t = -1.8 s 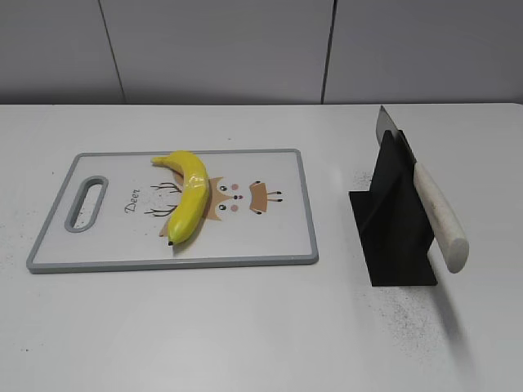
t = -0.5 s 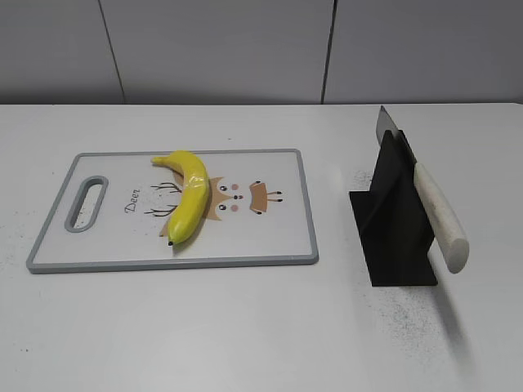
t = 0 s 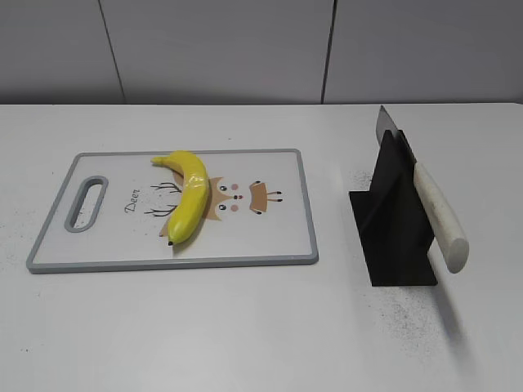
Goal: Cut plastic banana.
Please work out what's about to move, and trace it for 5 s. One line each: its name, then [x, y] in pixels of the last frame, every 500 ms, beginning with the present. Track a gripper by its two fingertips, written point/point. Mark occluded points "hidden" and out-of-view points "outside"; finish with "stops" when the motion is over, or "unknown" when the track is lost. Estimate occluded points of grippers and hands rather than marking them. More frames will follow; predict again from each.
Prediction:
white-handled knife: [418, 180] [418, 180] [418, 180] [418, 180] [418, 180] [418, 180] [418, 178] [425, 165] [441, 106] [403, 65] [359, 38]
robot's right gripper: outside outside outside [507, 178]/outside [433, 202]/[493, 197] [399, 236]/[452, 233] [429, 249]/[447, 249] [438, 219]/[454, 219] [456, 160]/[474, 160] [455, 90]/[471, 87] [406, 88]/[416, 82]

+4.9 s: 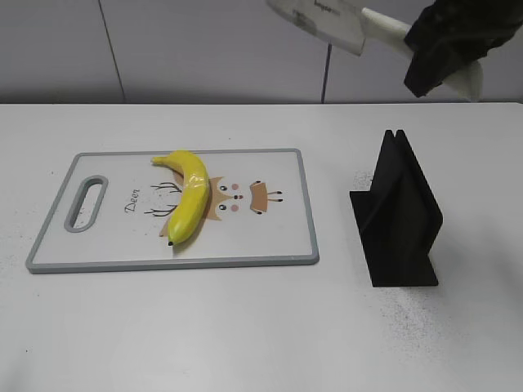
white-handled knife: [368, 33] [314, 65] [261, 96] [231, 120] [229, 134] [231, 141] [231, 157] [231, 169] [225, 147] [223, 109] [225, 87]
robot's left gripper: outside outside outside/[27, 77] [131, 72]/[138, 112] [149, 130]/[149, 152] [156, 154]/[156, 155] [161, 168]/[161, 169] [172, 197]/[172, 197] [161, 170]/[161, 170] [151, 123]/[151, 123] [150, 97]/[151, 120]
robot's right gripper: [417, 83]/[429, 76] [368, 98]/[373, 89] [327, 120]/[328, 111] [312, 141]/[310, 132] [304, 150]/[302, 142] [303, 145]/[302, 136] [299, 161]/[297, 153] [303, 195]/[302, 187] [297, 171]/[296, 163] [301, 114]/[300, 105] [300, 105]/[299, 96]

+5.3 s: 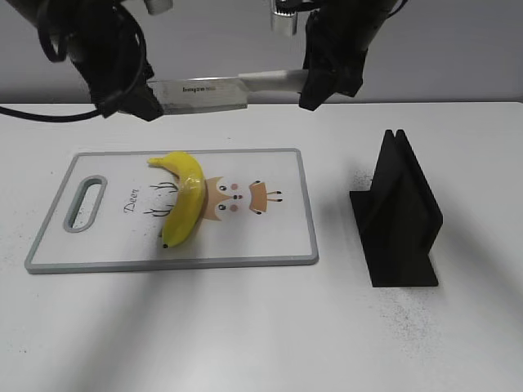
white-handled knife: [229, 91] [256, 78] [324, 40] [383, 74] [440, 121] [436, 142] [431, 162] [427, 175] [423, 181] [421, 185] [421, 185]
robot's left gripper: [153, 70]/[158, 118] [71, 7]/[106, 44] outside outside outside outside outside stops
robot's right gripper: [305, 105]/[305, 96] [320, 94]/[324, 86] [354, 63]/[366, 60] [427, 129]/[444, 128] [453, 166]/[471, 167] [451, 217]/[468, 217] [444, 223]/[460, 224] [433, 217]/[465, 219] [446, 195]/[499, 191] [511, 238]/outside outside

